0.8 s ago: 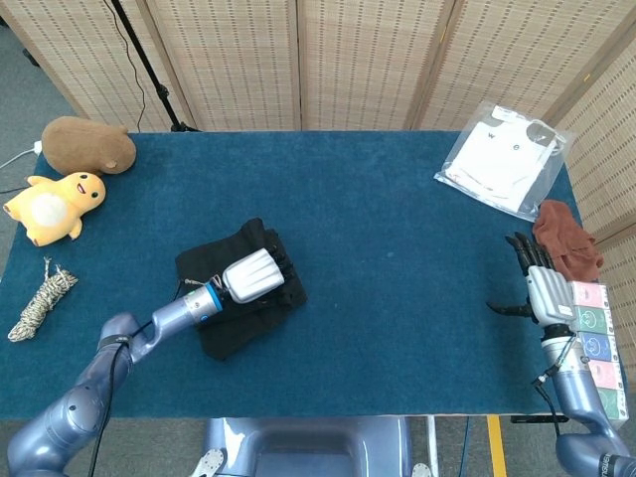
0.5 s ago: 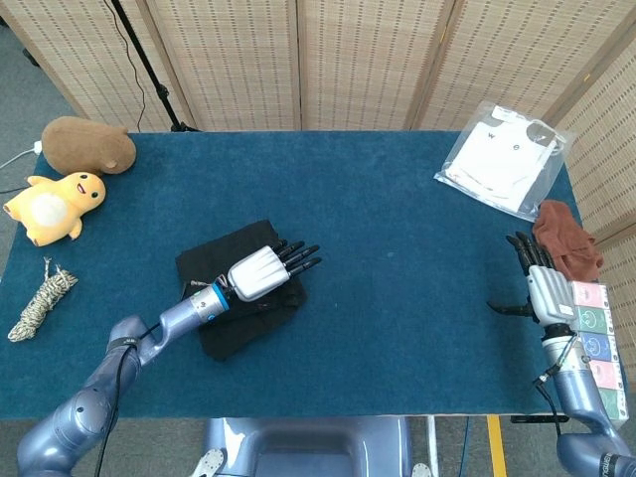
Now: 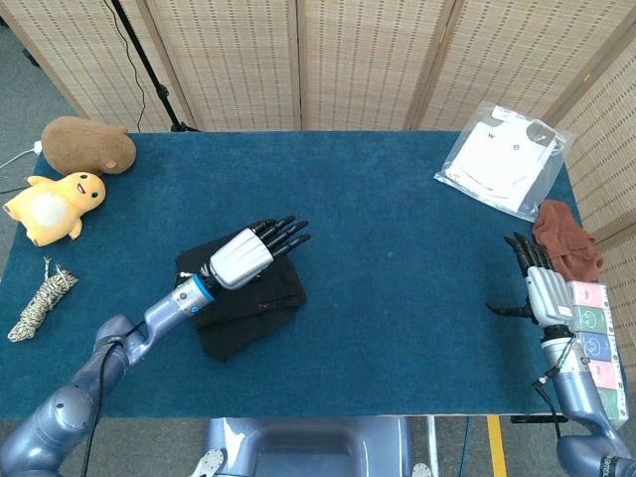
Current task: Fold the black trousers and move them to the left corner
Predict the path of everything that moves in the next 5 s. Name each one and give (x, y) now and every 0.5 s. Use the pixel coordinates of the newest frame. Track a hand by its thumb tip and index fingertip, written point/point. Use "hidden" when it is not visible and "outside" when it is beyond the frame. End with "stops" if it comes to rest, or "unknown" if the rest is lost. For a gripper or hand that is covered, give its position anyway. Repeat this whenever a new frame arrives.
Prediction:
black trousers: (241, 288) (241, 288) (241, 288) (241, 288) (241, 288) (241, 288) (242, 287) (243, 282) (242, 269) (197, 289) (145, 329)
left robot hand: (272, 283)/(310, 236) (188, 308)/(215, 279) (183, 313)/(200, 289) (188, 313)/(206, 290) (194, 313)/(217, 286) (200, 314)/(223, 288) (209, 311)/(229, 288) (214, 300)/(226, 284) (211, 278)/(226, 262) (163, 295)/(179, 278) (107, 340)/(122, 322)
right robot hand: (485, 303)/(504, 236) (481, 305)/(498, 240) (482, 305)/(499, 240) (482, 305)/(499, 239) (482, 305)/(499, 239) (481, 305)/(499, 240) (481, 306)/(498, 240) (480, 307)/(497, 240) (479, 307)/(496, 240) (474, 312)/(489, 244) (467, 316)/(477, 249)

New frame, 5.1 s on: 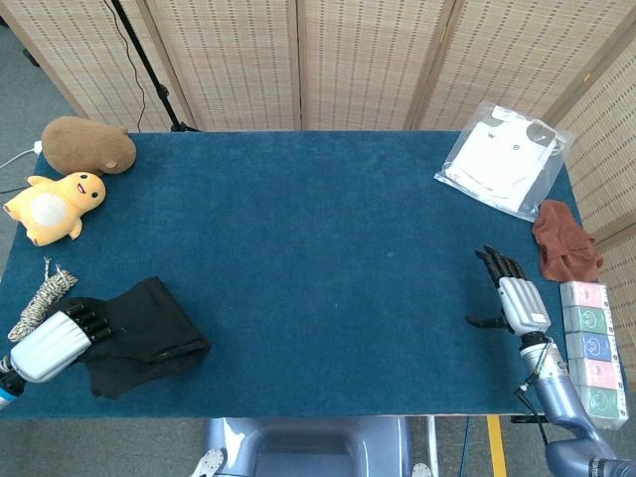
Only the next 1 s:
black trousers: (135, 338) (136, 352) (133, 364)
left robot hand: (96, 350)/(111, 332) (89, 378)/(117, 332) (66, 375)/(85, 308)

